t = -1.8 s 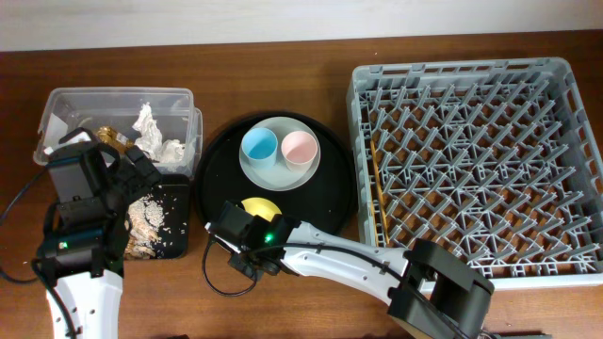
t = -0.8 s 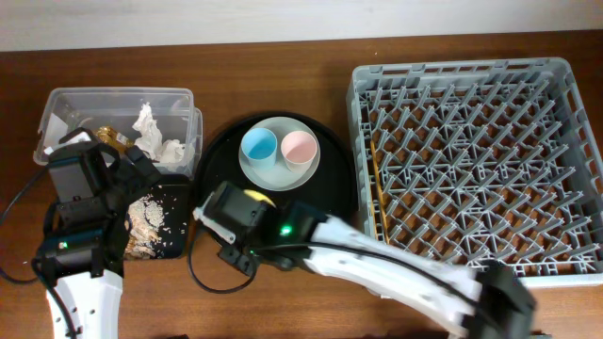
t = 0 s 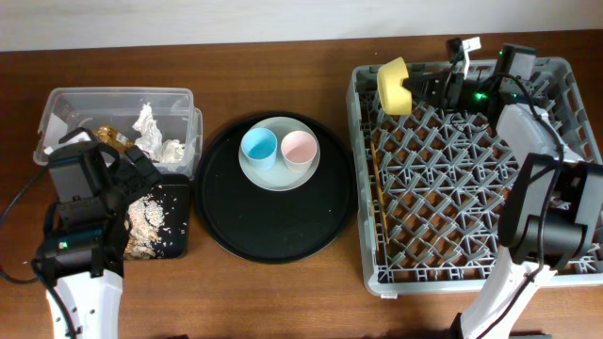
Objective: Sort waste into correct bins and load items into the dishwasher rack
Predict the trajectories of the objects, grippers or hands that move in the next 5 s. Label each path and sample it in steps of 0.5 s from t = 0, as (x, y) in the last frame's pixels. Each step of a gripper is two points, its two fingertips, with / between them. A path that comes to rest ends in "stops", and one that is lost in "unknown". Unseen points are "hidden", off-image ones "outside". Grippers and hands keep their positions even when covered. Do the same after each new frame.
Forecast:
yellow bowl: (394, 87) (397, 111) (400, 136) (407, 166) (421, 196) (424, 195) (424, 195) (435, 198) (443, 199) (444, 199) (448, 202)
robot's right gripper: (404, 84)/(404, 84) (416, 91)/(416, 91) (417, 95)/(417, 95) (413, 152)/(413, 152) (433, 184)/(433, 184) (480, 155)/(478, 176) (453, 141)/(497, 151) (409, 220)/(410, 220) (440, 194)/(443, 194) (463, 197)/(466, 198) (441, 194)/(444, 194)

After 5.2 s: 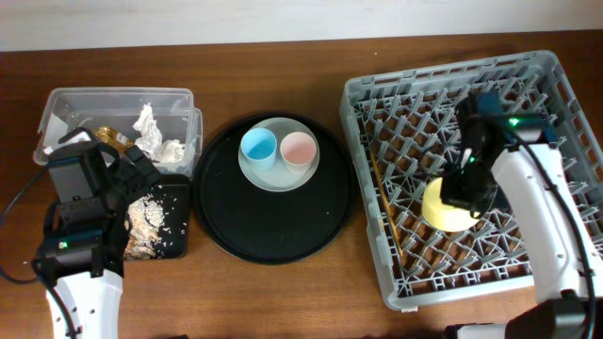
robot's right gripper: (462, 207)/(463, 207) (381, 200)/(399, 198) (352, 194)/(367, 189) (367, 187)/(377, 184) (369, 180)/(370, 180) (368, 175)/(368, 175) (367, 176)/(369, 176) (301, 135)/(312, 128) (280, 165)/(288, 158) (323, 105)/(323, 104) (376, 101)/(376, 101)

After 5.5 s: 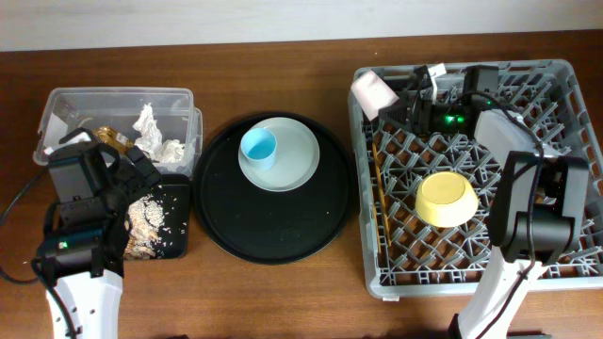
pink cup: (374, 94) (378, 102) (380, 109) (382, 115) stops
blue cup: (259, 149) (259, 149) hidden hidden hidden hidden (300, 132) (342, 147) (393, 141) (414, 134) (415, 135)
robot's right gripper: (380, 113)/(380, 113) (392, 115)/(408, 120) (325, 139)/(333, 134) (242, 173)/(251, 161) (239, 167)/(246, 156) (252, 167)/(258, 160) (267, 154)/(267, 154) (370, 139)/(371, 139) (389, 151)/(389, 151) (399, 168)/(399, 168) (404, 136)/(425, 131)

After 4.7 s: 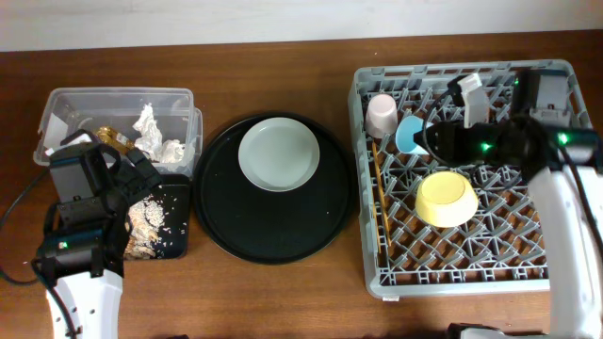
blue cup: (415, 135) (414, 135) (402, 137) (347, 147) (318, 183) (310, 195) (295, 209) (295, 209) (295, 209) hidden (311, 201)
robot's right gripper: (416, 138)/(426, 136) (409, 129)/(428, 126) (436, 126)/(436, 126) (371, 133)/(371, 133) (330, 169)/(330, 169) (316, 187)/(317, 187) (300, 205)/(320, 193) (279, 214)/(290, 206) (277, 224)/(283, 219) (282, 223)/(284, 221) (285, 197)/(285, 197)

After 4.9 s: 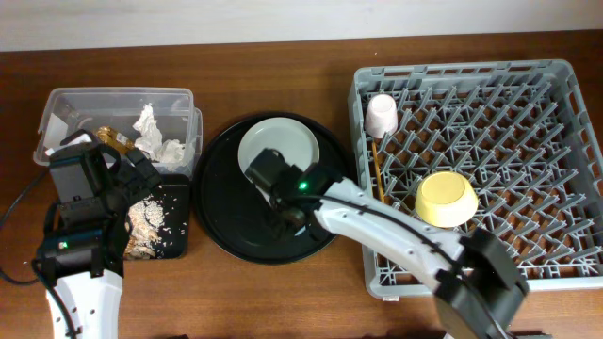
blue cup: (298, 215) (363, 148) (365, 160) (386, 165) hidden (386, 165) stops
light grey plate: (279, 153) (279, 153) (279, 153) (279, 153) (279, 153) (273, 174) (265, 205) hidden hidden hidden (436, 122)
robot's right gripper: (284, 220)/(285, 220) (364, 142)/(365, 142) (385, 158)/(385, 158) (414, 169)/(416, 169) (299, 151)/(320, 137) (288, 203)/(302, 194) (286, 201)/(295, 193) (299, 207)/(310, 200) (389, 96)/(390, 96) (482, 106)/(482, 106) (443, 106)/(463, 102)

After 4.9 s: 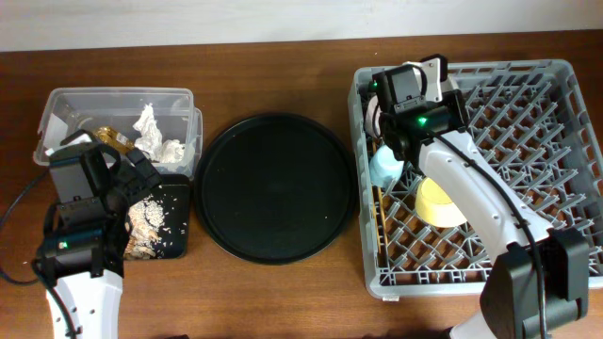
robot's left gripper: (93, 187)/(141, 158) (93, 187)/(141, 158) (93, 187)/(141, 158) (93, 187)/(141, 158) (93, 187)/(141, 158) (93, 187)/(141, 158) (107, 214)/(161, 192) (144, 221)/(189, 208) (160, 214)/(211, 215) stops
robot's right gripper: (457, 104)/(459, 104) (361, 120)/(411, 102) (338, 138)/(384, 115) (450, 189)/(511, 186) (423, 205)/(470, 203) stops

